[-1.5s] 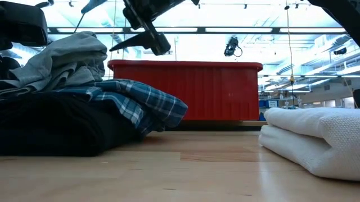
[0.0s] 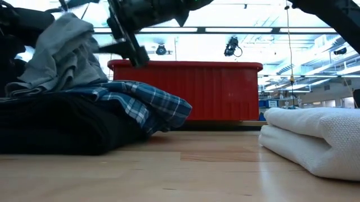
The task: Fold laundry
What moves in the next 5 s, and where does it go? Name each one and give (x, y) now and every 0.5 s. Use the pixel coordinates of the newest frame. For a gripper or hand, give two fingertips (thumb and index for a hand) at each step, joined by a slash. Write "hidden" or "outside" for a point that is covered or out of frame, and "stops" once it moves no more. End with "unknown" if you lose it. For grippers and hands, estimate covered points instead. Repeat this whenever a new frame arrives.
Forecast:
gray garment: (57, 59) (64, 63) (71, 67) (76, 70) (77, 71) (77, 73) (78, 60) (90, 35) (122, 24) (149, 29) (171, 41)
blue plaid garment: (113, 104) (116, 105) (119, 106) (121, 107) (124, 108) (126, 109) stops
black folded garment: (66, 125) (69, 124) (71, 124) (73, 124) (75, 124) stops
robot's left gripper: (25, 110)/(20, 104) (26, 110)/(21, 104) (38, 107)/(33, 102) (63, 102)/(62, 101) (66, 101)/(67, 100) (68, 100)/(68, 99) (62, 44)/(57, 34) outside outside outside outside
robot's right gripper: (66, 13)/(88, 54) (80, 22)/(99, 58) (80, 45)/(101, 76) (74, 47)/(101, 80) (88, 72)/(117, 100) (87, 70)/(106, 90) (99, 53)/(103, 61) (114, 14)/(116, 22) (140, 14)/(140, 20) (163, 18)/(163, 22) (180, 31)/(180, 35)

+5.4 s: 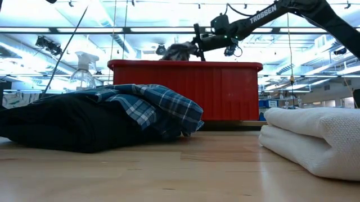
gray garment: (178, 55) (183, 65) (181, 65) (177, 59) hidden hidden hidden hidden hidden hidden hidden
robot's right gripper: (181, 47)/(182, 51) (185, 55)/(186, 59) (182, 54)/(184, 58) (177, 49)/(178, 52) (180, 44)/(182, 47) (181, 58)/(183, 62) (186, 87)/(189, 92) (183, 80)/(191, 94) (187, 75)/(198, 86) (194, 56)/(206, 65) (189, 30)/(198, 43)

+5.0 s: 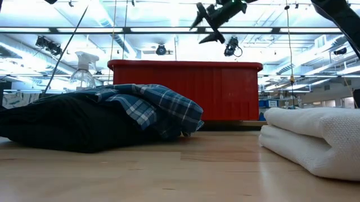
blue plaid garment: (128, 108) (128, 108) (128, 108) (128, 108) (128, 108) (128, 108) (128, 108) (128, 108) (123, 100) (115, 85) (109, 86)
robot's left gripper: outside outside outside outside (92, 5)/outside outside (133, 4)/outside (96, 47)/(93, 39) (75, 95)/(75, 90) (76, 114)/(77, 109) (77, 113)/(78, 109)
robot's right gripper: (189, 30)/(198, 43) (169, 4)/(176, 24) outside/(171, 21) outside/(172, 19) (151, 36)/(164, 65) (149, 56)/(166, 84) (194, 27)/(207, 51) (184, 44)/(198, 73) (168, 96)/(185, 120) (131, 25)/(139, 63) (127, 72)/(143, 105)

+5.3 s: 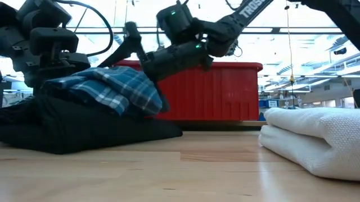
blue plaid garment: (101, 91) (104, 95) (100, 57) (136, 36) (162, 29) (180, 44) hidden hidden hidden hidden hidden
robot's left gripper: (78, 112)/(79, 108) (81, 106)/(82, 102) (101, 28)/(100, 21) (107, 17)/(106, 13) (113, 28)/(113, 25) (110, 64)/(111, 62) (109, 64)/(109, 61) (107, 66)/(107, 63) (106, 67)/(107, 65) (106, 67)/(106, 65) (101, 65)/(102, 63)
robot's right gripper: (101, 68)/(114, 101) (107, 91)/(109, 95) (123, 52)/(124, 56) (150, 19)/(151, 23) (174, 19)/(174, 22) (193, 28)/(193, 30) (181, 63)/(181, 65) (184, 86)/(186, 91) (193, 74)/(200, 84) (178, 42)/(184, 50) (183, 101)/(192, 104)

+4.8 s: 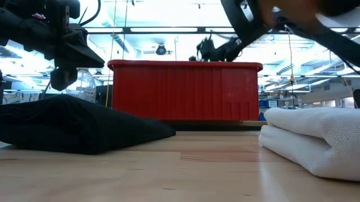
human hand: (312, 29)/(270, 25) (307, 34)/(268, 33) (302, 39)/(265, 42) outside outside outside outside outside outside outside outside
robot's left gripper: (103, 66)/(103, 63) (99, 64)/(99, 62) (98, 66)/(98, 64) (98, 67)/(98, 64) (88, 69)/(88, 66) (65, 108)/(65, 106) (100, 45)/(101, 43) (101, 16)/(101, 14) outside outside outside
robot's right gripper: (176, 80)/(184, 85) (183, 77)/(192, 80) (167, 85)/(175, 88) (174, 74)/(182, 77) (164, 15)/(169, 26) (159, 2)/(164, 25) (157, 1)/(163, 26) (169, 30)/(175, 52) (173, 41)/(180, 64) (201, 6)/(208, 22) (233, 13)/(237, 29)

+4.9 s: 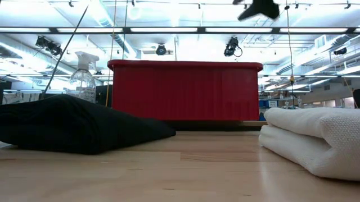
black folded garment: (76, 125) (76, 125) (76, 125) (76, 125) (76, 125) (77, 125) (78, 126) (79, 126) (81, 125) (96, 118) (155, 46)
robot's left gripper: outside (58, 42)/(56, 40) (68, 63)/(66, 61) (82, 84)/(74, 77) (88, 113)/(78, 110) (82, 127)/(72, 126) (87, 130)/(78, 128) (89, 130)/(82, 126) (90, 129)/(82, 125) (89, 88)/(80, 80) (103, 31)/(102, 20)
robot's right gripper: (232, 5)/(237, 20) (217, 46)/(222, 67) (173, 80)/(186, 102) (160, 100)/(186, 126) (133, 98)/(157, 129) (138, 107)/(167, 140) (134, 98)/(163, 126) (114, 107)/(140, 141) (109, 112)/(127, 139) (131, 102)/(136, 107) (164, 36)/(166, 41)

